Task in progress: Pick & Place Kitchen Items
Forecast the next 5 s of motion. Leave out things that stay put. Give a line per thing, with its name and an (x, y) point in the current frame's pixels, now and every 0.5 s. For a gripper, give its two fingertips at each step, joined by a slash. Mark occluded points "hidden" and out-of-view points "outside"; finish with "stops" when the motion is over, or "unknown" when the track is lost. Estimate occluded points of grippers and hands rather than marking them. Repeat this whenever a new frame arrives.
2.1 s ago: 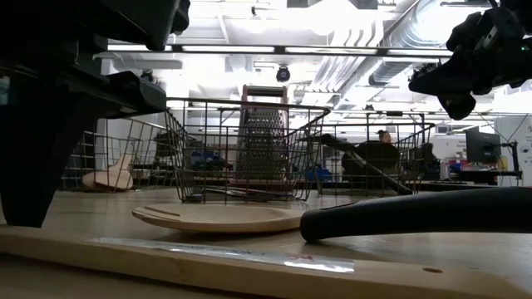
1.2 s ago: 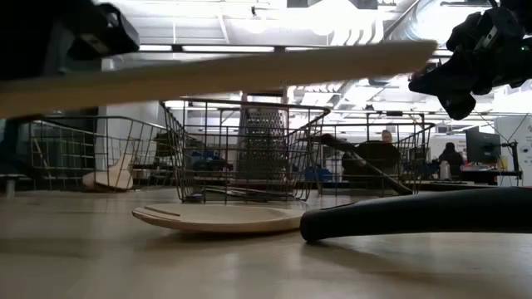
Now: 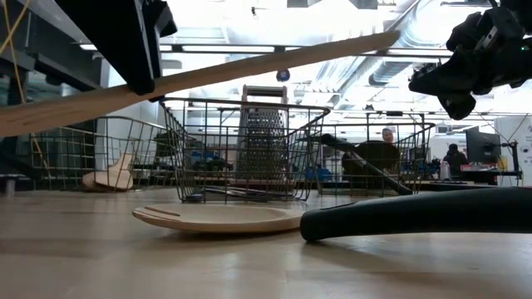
slotted wooden spatula: (170, 86) (198, 77) (198, 77) (166, 55) (141, 38) (145, 36) (165, 43) (149, 76) (134, 109) (124, 132) (117, 150)
robot's left gripper: (164, 67)/(158, 59) (177, 65)/(169, 60) (177, 65)/(168, 60) (180, 37)/(172, 30) (177, 9)/(172, 3) (171, 12)/(168, 10) (167, 31)/(169, 32) (150, 62)/(157, 63) (134, 94)/(142, 94) (126, 117)/(135, 116) (118, 129)/(127, 129)

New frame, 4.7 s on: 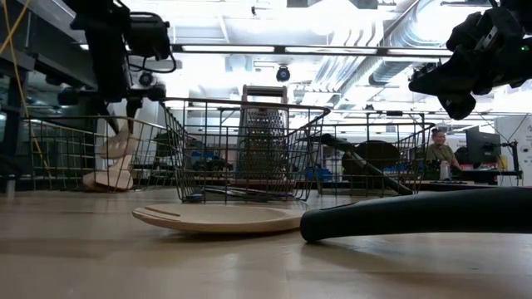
slotted wooden spatula: (121, 140) (115, 156) (113, 161) (116, 169) stops
robot's left gripper: (121, 122)/(130, 121) (119, 134)/(128, 134) (117, 140)/(128, 140) (116, 137)/(129, 137) (116, 120)/(139, 119) (137, 88)/(151, 82) (148, 50)/(145, 34) (134, 50)/(119, 26) (127, 53)/(109, 30) (124, 33)/(101, 6) (129, 42)/(109, 18)

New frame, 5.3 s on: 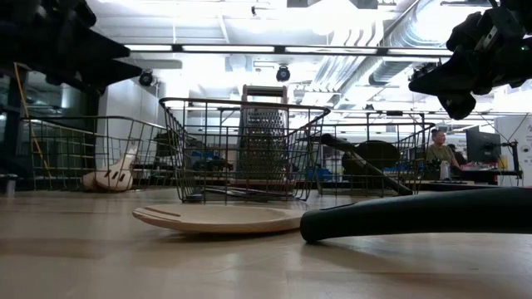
robot's right gripper: (410, 87)/(410, 87) (410, 87)/(410, 87) (410, 88)/(410, 88) (412, 86)/(412, 86) (422, 82)/(422, 82) (433, 41)/(429, 64) outside/(450, 10) outside outside outside outside

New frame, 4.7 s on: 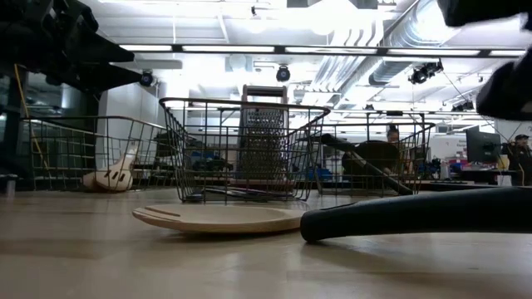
black spatula: (474, 211) (474, 211) (474, 211) (474, 211) (473, 212) (473, 188) (473, 149) (474, 110) (437, 5) (449, 14) (414, 46)
robot's right gripper: outside outside outside outside outside outside outside outside outside (375, 8)/(375, 8) (367, 32)/(367, 32)

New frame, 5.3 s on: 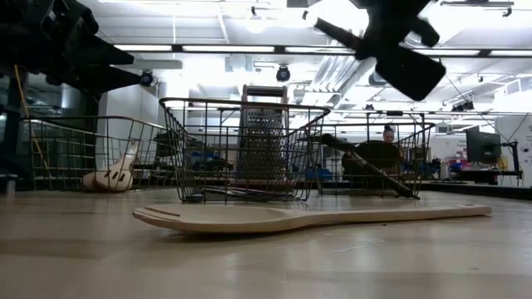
black spatula: (392, 61) (371, 94) (364, 108) (363, 120) (362, 127) (356, 141) (353, 148) stops
robot's right gripper: (358, 57)/(358, 57) (354, 106)/(354, 106) (350, 118)/(350, 118) (352, 132)/(352, 132) (349, 135)/(349, 135) (349, 137)/(344, 135) (347, 132)/(338, 126) (343, 107)/(338, 102) (337, 75)/(332, 73) (404, 63)/(384, 69) (470, 104)/(439, 112)

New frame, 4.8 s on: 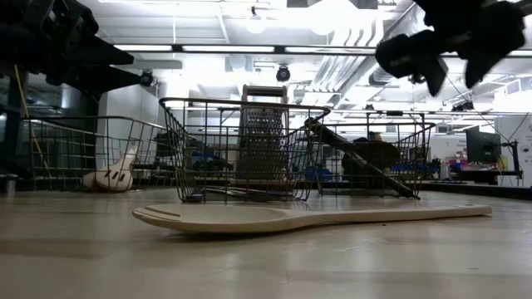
wooden spoon: (295, 218) (295, 218) (295, 218) (295, 218) (295, 218) (297, 215) (312, 162) (335, 76) (353, 8) hidden hidden
robot's left gripper: (140, 62)/(133, 42) (140, 62)/(133, 42) (140, 62)/(133, 42) (140, 62)/(133, 42) (140, 62)/(133, 42) (140, 62)/(133, 42) (140, 62)/(133, 42) (140, 62)/(133, 42) (142, 54)/(136, 29) (145, 36)/(140, 4) (172, 5)/outside
robot's right gripper: (462, 85)/(433, 93) (476, 153)/(438, 159) (483, 206)/(435, 203) (511, 218)/(454, 211) (495, 226)/(451, 218) (477, 224)/(459, 220) (485, 204)/(469, 202) (494, 122)/(478, 129) (422, 26)/(413, 39) outside outside

